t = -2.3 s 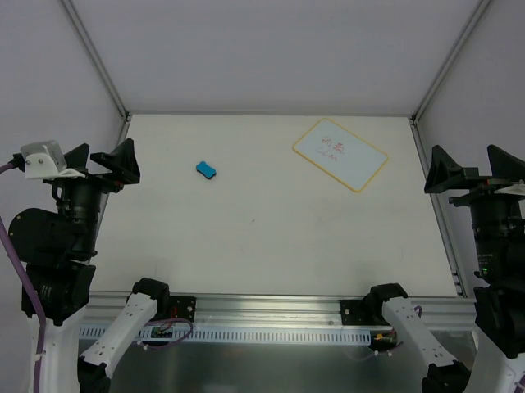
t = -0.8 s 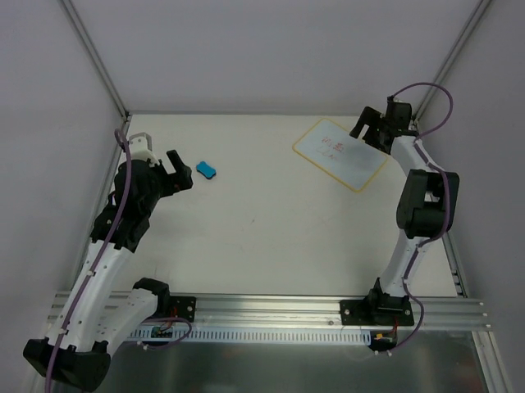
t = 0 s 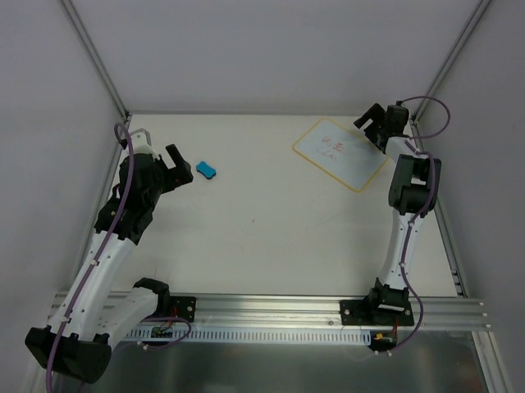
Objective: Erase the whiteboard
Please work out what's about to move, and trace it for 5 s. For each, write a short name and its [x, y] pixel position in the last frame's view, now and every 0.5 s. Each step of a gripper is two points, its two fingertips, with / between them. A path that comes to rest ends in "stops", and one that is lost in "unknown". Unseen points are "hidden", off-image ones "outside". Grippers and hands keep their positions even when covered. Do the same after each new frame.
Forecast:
yellow-framed whiteboard: [340, 154] [337, 157] [320, 164] [307, 169] [299, 171] [283, 179] [269, 192] [267, 206] [267, 212] stops
robot's left gripper: [160, 173]/[188, 164] [161, 175]/[189, 166] [161, 185]/[189, 177] [162, 189]/[190, 181] [169, 188]/[196, 181] [169, 188]/[197, 181] [171, 188]/[199, 182] [180, 194]/[206, 186] [195, 174]/[217, 162] [197, 173]/[213, 163] [198, 173]/[209, 166]
robot's right gripper: [356, 121]/[370, 136] [352, 120]/[364, 137] [334, 136]/[347, 153] [317, 147]/[333, 159] [315, 149]/[326, 154] [296, 168]/[305, 167] [296, 185]/[297, 185] [298, 206]/[298, 206] [298, 209]/[299, 209] [296, 210]/[297, 210] [294, 211]/[295, 211]

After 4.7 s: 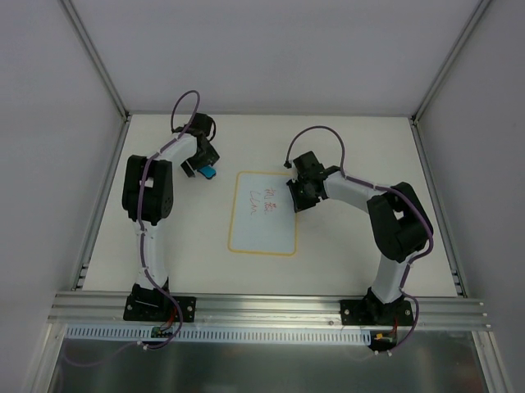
yellow-framed whiteboard: [264, 213] [262, 213] [261, 214] [259, 214] [258, 214] [256, 215] [255, 215] [254, 214] stops
blue eraser: [206, 170] [206, 170] [206, 170] [208, 171] [226, 174] [242, 187] [247, 193] [252, 196] [248, 196] [250, 195] [258, 190]
robot's left gripper: [196, 175]/[211, 165] [198, 173]/[210, 165] [200, 173]/[211, 166] [204, 172]/[210, 168] [223, 173]/[231, 172] [244, 185]/[252, 186] [250, 193]/[257, 194] [261, 197]/[268, 198] [235, 192]/[243, 192] [251, 194]/[259, 195] [262, 187]/[270, 188]
robot's right gripper: [295, 210]/[296, 210] [294, 211]/[295, 211] [292, 212]/[293, 212] [291, 213]/[292, 212] [290, 213]/[291, 213] [289, 213]/[289, 213] [289, 213]/[289, 213] [288, 212]/[288, 212] stops

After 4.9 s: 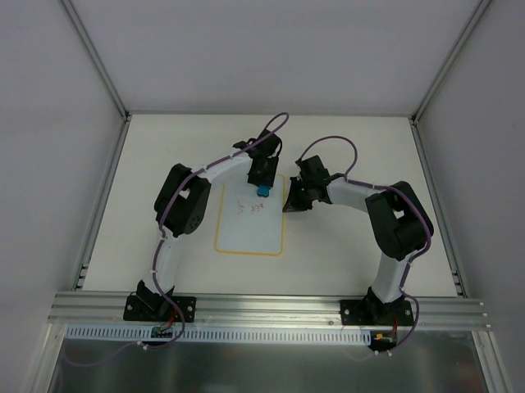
blue eraser: [264, 188] [233, 197] [255, 205] [264, 209] [238, 216] [232, 215] [243, 211] [219, 202] [192, 187] [184, 178] [185, 177]
robot's left gripper: [263, 186]/[270, 188] [231, 196]/[239, 196] [246, 204]/[254, 204] [262, 206]/[270, 207] [231, 218]/[239, 217] [226, 216]/[234, 215] [246, 208]/[254, 208] [218, 202]/[225, 201] [186, 187]/[194, 185] [181, 176]/[189, 175] [173, 176]/[196, 174]
robot's right gripper: [284, 210]/[284, 210] [283, 210]/[283, 210] [282, 209]/[282, 209] [282, 209]/[282, 209] [280, 209]/[280, 209] [279, 208]/[279, 208] [279, 208]/[279, 208] [279, 207]/[280, 207] [287, 205]/[310, 207] [311, 196]/[338, 196] [323, 190]/[351, 189]

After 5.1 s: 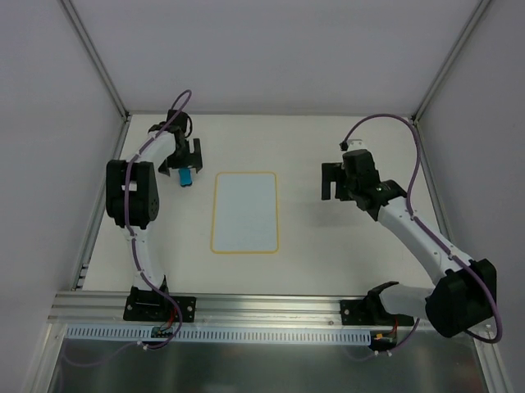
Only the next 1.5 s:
robot's left gripper: [171, 173]/[196, 171] [147, 135]/[178, 130] [98, 133]/[138, 126] [61, 142]/[106, 132]
robot's right gripper: [325, 189]/[353, 188] [354, 157]/[388, 157] [386, 129]/[429, 130] [407, 130]/[454, 130]

